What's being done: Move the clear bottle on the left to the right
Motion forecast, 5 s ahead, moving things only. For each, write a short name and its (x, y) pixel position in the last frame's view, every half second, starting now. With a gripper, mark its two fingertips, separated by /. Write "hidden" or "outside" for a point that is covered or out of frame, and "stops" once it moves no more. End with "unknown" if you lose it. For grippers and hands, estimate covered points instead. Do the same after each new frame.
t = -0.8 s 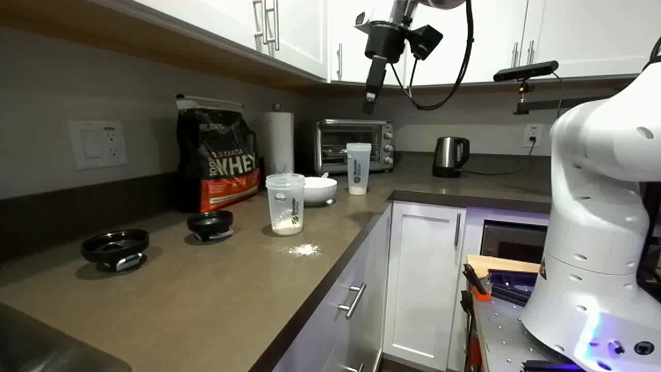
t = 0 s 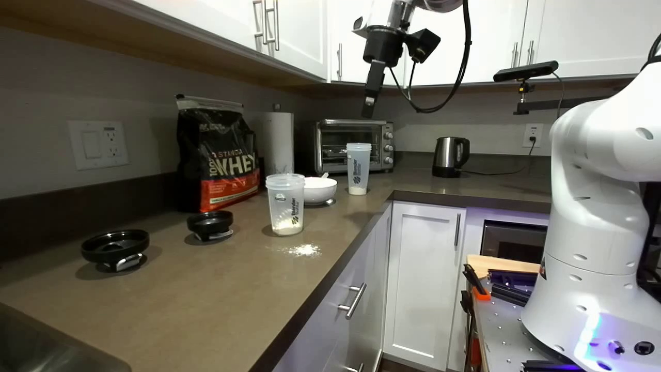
clear shaker bottle: (286, 204) (286, 204) (286, 204) (286, 204) (286, 204) (287, 204) (287, 204) (288, 207) (290, 208) (298, 198) (313, 174)
gripper: (367, 119)/(366, 118) (347, 139)/(343, 142) (321, 147)/(310, 151) (298, 152)/(284, 156) (284, 168)/(270, 172) (282, 182)/(273, 186) (285, 186)/(274, 190) (285, 191)/(277, 194) (283, 194)/(282, 194) (293, 187)/(292, 188) (308, 158)/(307, 158)

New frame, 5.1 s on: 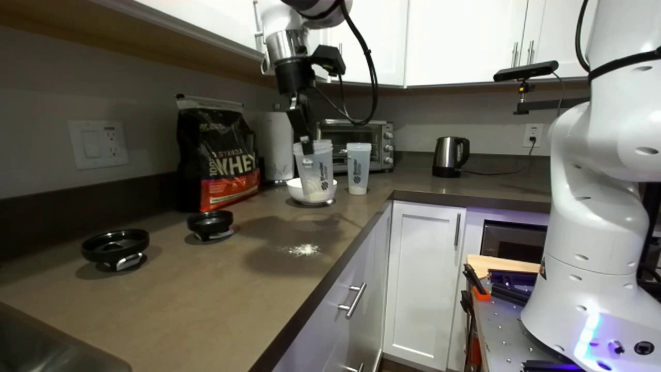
clear shaker bottle: (315, 170) (330, 155) (346, 148) (350, 153) (354, 158) (358, 163) (356, 173) (351, 183) stops
gripper: (310, 155)/(309, 155) (325, 139)/(324, 140) (340, 134)/(339, 134) (347, 138)/(346, 138) (349, 144)/(347, 144) (352, 151)/(351, 151) (350, 162)/(348, 162) (345, 172)/(344, 172) (348, 171)/(341, 172) (342, 155)/(329, 157) (325, 140)/(311, 141)

